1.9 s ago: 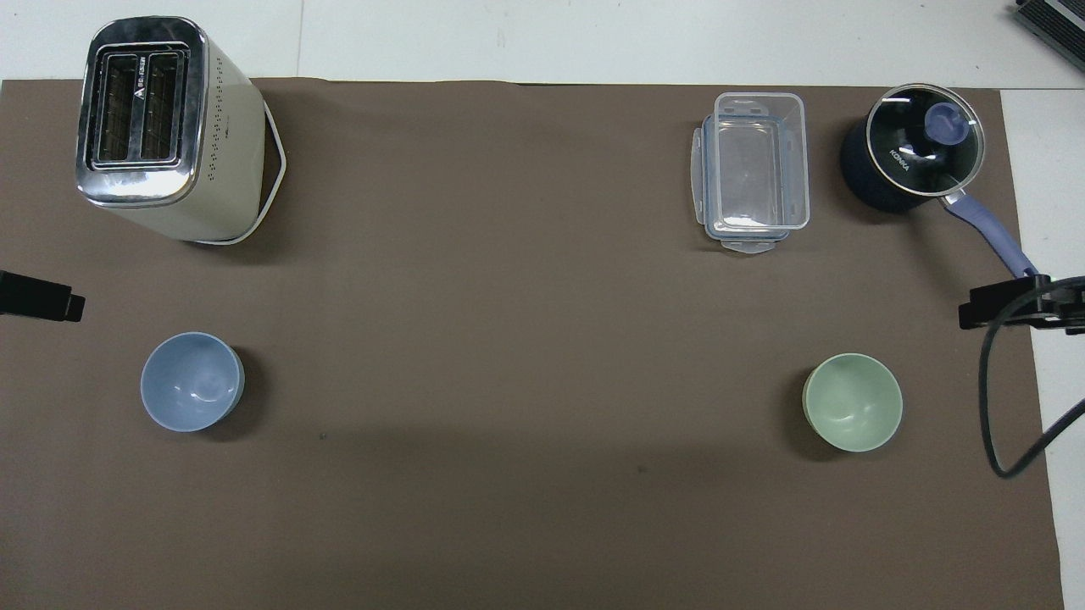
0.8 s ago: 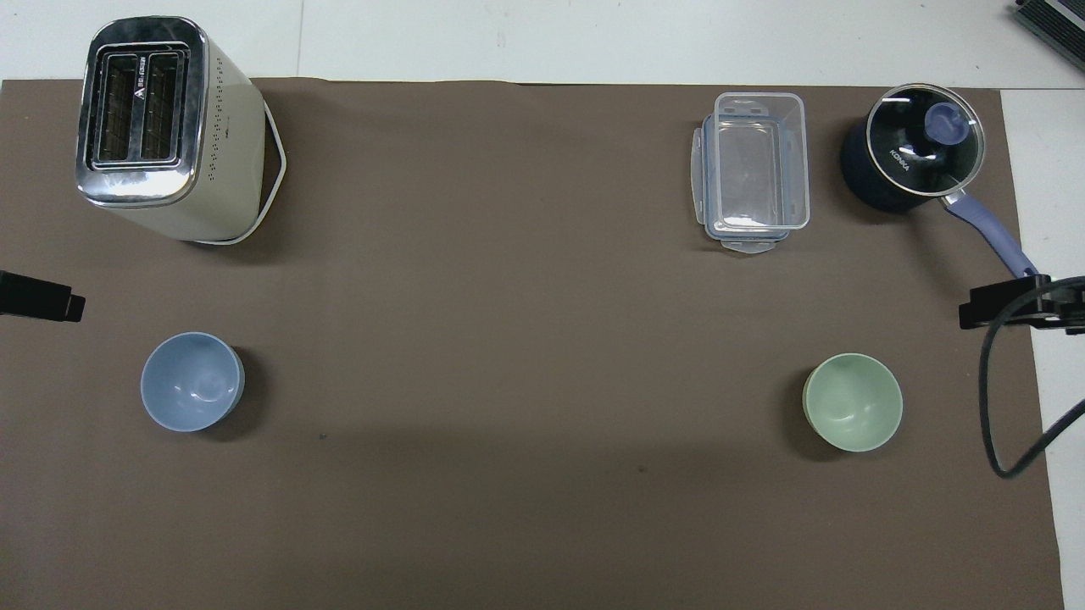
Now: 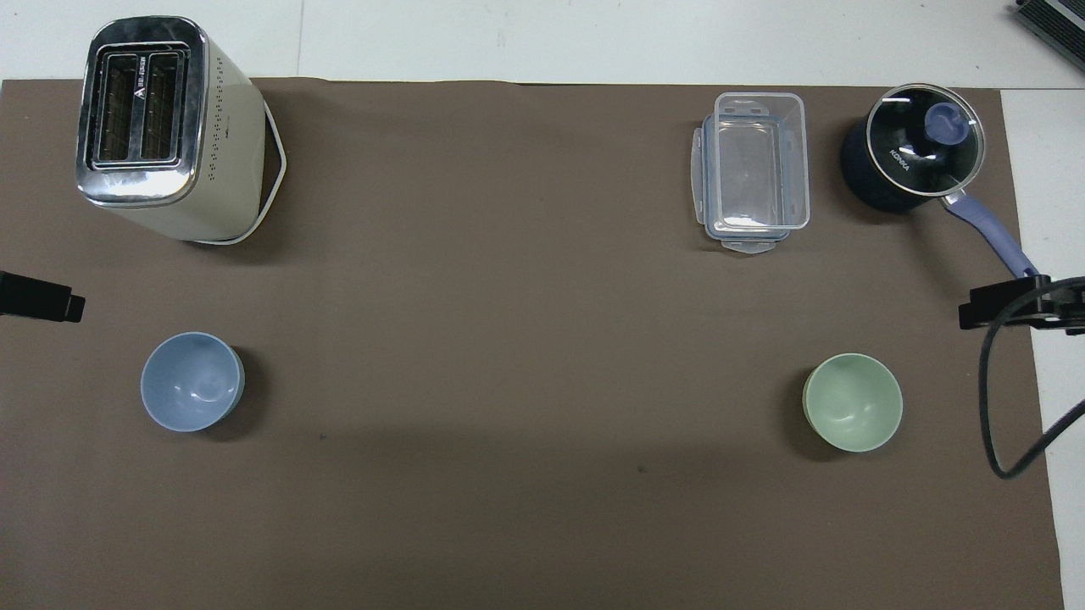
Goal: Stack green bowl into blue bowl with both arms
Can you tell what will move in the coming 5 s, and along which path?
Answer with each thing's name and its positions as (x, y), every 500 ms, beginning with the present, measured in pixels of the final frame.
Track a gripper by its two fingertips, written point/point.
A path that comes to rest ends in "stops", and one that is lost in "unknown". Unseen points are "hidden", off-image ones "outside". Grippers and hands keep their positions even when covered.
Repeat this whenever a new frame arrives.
robot's left gripper: (68, 306)/outside (70, 306)/outside (69, 306)/outside (69, 306)/outside (67, 306)/outside (65, 306)/outside (64, 306)/outside (78, 322)/outside (127, 341)/(40, 332) (128, 360)/(54, 352) (129, 372)/(63, 366)
robot's right gripper: (1068, 321)/(968, 316) (1068, 321)/(968, 316) (1068, 321)/(968, 316) (1068, 321)/(968, 316) (1068, 321)/(968, 316) (1068, 321)/(968, 316) (1068, 321)/(968, 316) (1078, 322)/(978, 315) (1074, 328)/(976, 321) (988, 335)/(909, 337) (967, 361)/(902, 370)

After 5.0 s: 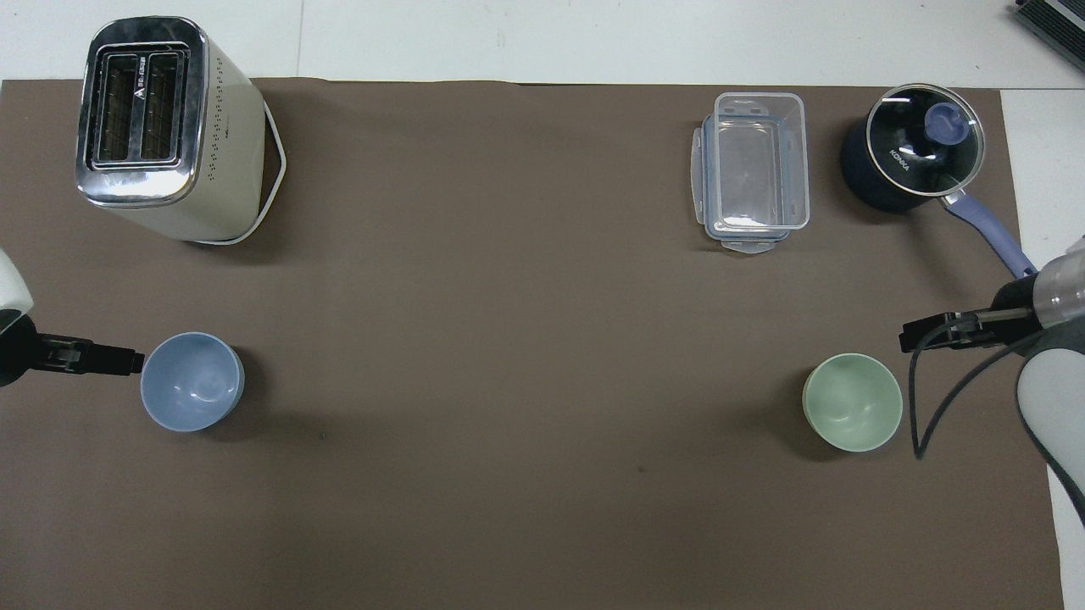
blue bowl: (192, 381) (192, 381) (192, 381) (192, 381) (192, 381) (240, 378) (320, 384) (460, 392) (534, 394) stops
green bowl: (853, 402) (853, 402) (853, 402) (853, 402) (860, 388) (846, 369) (816, 361) (777, 360) (737, 365) (693, 374) (648, 387)
robot's left gripper: (127, 371)/(59, 365) (155, 383)/(96, 379) (170, 380)/(121, 379) (161, 379)/(135, 379) (149, 379)/(146, 379) (160, 371)/(158, 371) (316, 386)/(314, 386) (451, 402)/(448, 403) (495, 393)/(491, 393) (514, 380)/(470, 385) (408, 370)/(337, 370)
robot's right gripper: (970, 359)/(905, 367) (926, 384)/(867, 394) (915, 385)/(863, 393) (891, 384)/(885, 385) (905, 376)/(902, 376) (893, 360)/(890, 360) (842, 351)/(839, 352) (805, 353)/(801, 354) (782, 357)/(779, 357) (743, 364)/(740, 365) (680, 383)/(676, 383)

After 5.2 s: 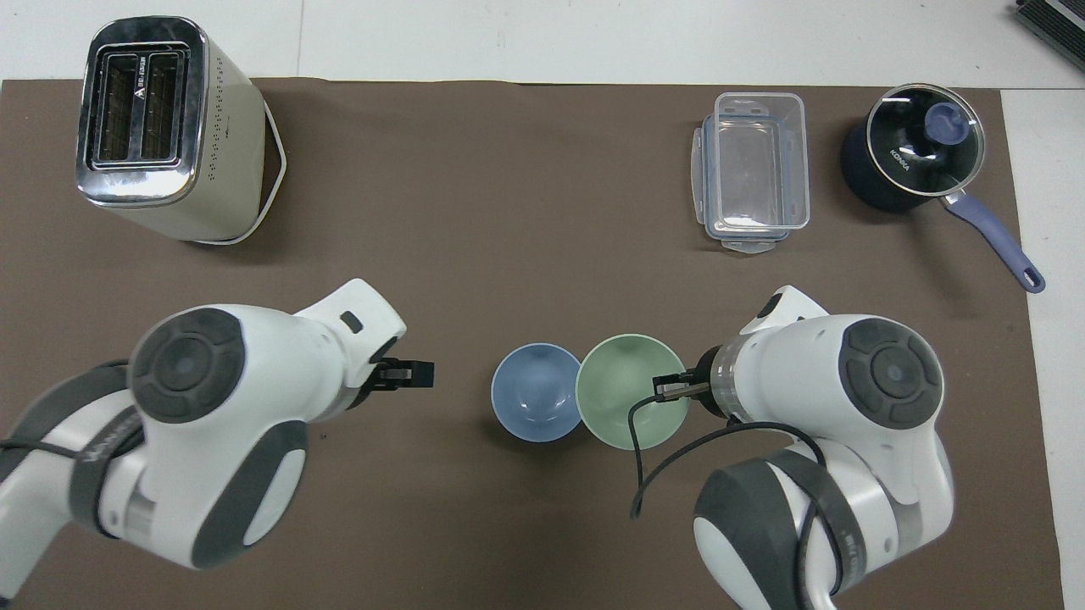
green bowl: (632, 391) (554, 398) (545, 400) (538, 399) stops
robot's left gripper: (345, 360)/(271, 356) (155, 304)/(66, 296) (89, 268)/outside (90, 268)/outside (88, 268)/outside (93, 284)/outside (81, 288)/outside (80, 293)/outside (80, 293)/outside (83, 301)/outside (82, 303)/outside
robot's right gripper: (659, 383)/(656, 384) (603, 390)/(600, 390) (590, 390)/(586, 391) (586, 391)/(583, 392) (583, 389)/(580, 389) (586, 388)/(578, 390) (615, 367)/(559, 374) (668, 336)/(602, 337) (764, 291)/(690, 285) (852, 279)/(772, 265) (957, 285)/(870, 265)

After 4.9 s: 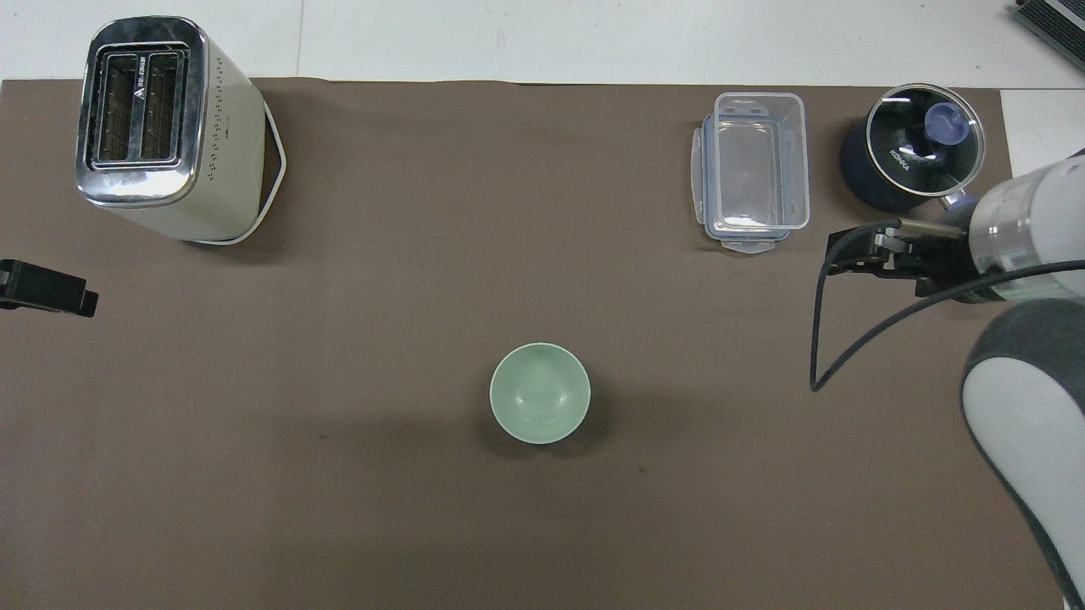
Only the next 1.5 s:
robot's right gripper: (936, 284)/(849, 265) (1015, 296)/(925, 270) (1052, 300)/(958, 279) (1083, 327)/(980, 311)

